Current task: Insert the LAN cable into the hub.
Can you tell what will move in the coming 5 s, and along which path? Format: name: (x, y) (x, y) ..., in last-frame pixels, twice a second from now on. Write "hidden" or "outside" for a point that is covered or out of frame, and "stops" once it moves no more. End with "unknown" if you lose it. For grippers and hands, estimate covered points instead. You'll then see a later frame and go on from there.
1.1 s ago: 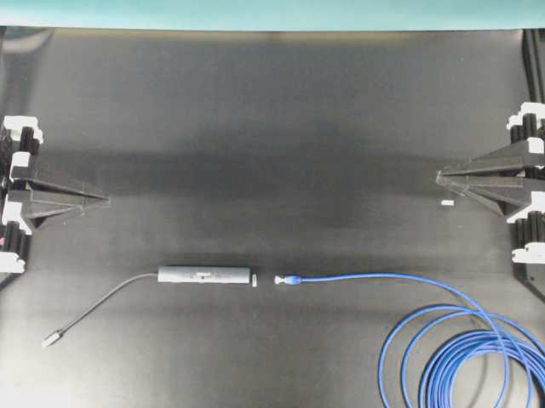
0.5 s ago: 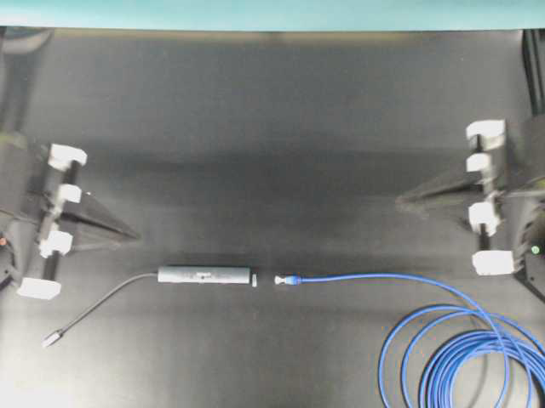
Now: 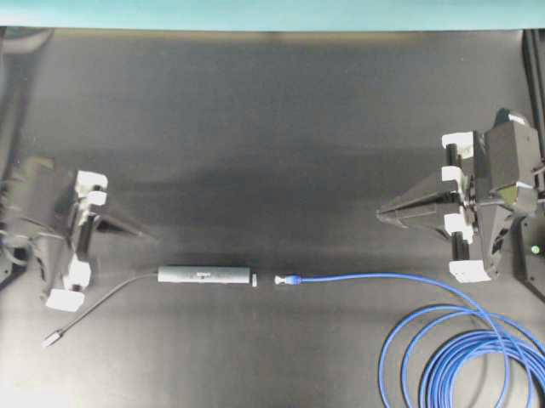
silver USB hub: (204, 275) (204, 275) (204, 275) (203, 276) (201, 278) (199, 268) (198, 265) (198, 265) (195, 265) (197, 262) (202, 256)
blue LAN cable plug: (288, 280) (288, 280) (288, 280) (288, 280) (288, 280) (288, 280) (288, 280) (288, 280) (281, 270) (272, 259) (267, 256)
robot's left gripper: (144, 252) (158, 259) (188, 269) (189, 277) (196, 275) (198, 262) (192, 263) (192, 263) (190, 263) (193, 263) (201, 255)
robot's right gripper: (397, 214) (398, 218) (399, 220) (400, 222) (395, 228) (357, 248) (314, 281) (306, 284) (305, 282) (283, 253) (283, 257)

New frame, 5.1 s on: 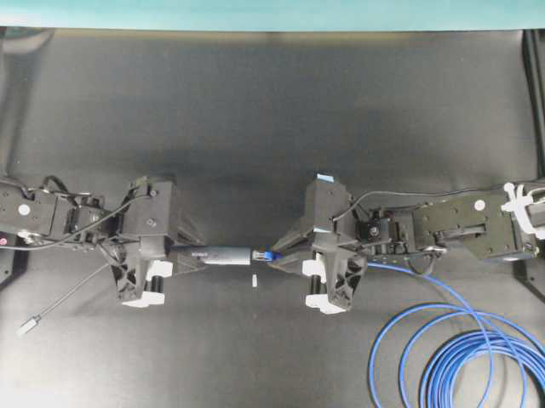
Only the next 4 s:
silver USB hub: (204, 255) (204, 255) (208, 258) (215, 262) (220, 264) stops
blue LAN cable plug: (266, 256) (265, 259) (265, 263) (268, 268) (269, 272) (268, 271) (268, 269) (274, 264) (272, 265)
robot's left gripper: (201, 255) (203, 254) (207, 259) (218, 261) (223, 262) (228, 261) (225, 261) stops
robot's right gripper: (283, 257) (283, 261) (280, 263) (281, 268) (279, 271) (276, 271) (276, 269) (301, 269) (313, 266)

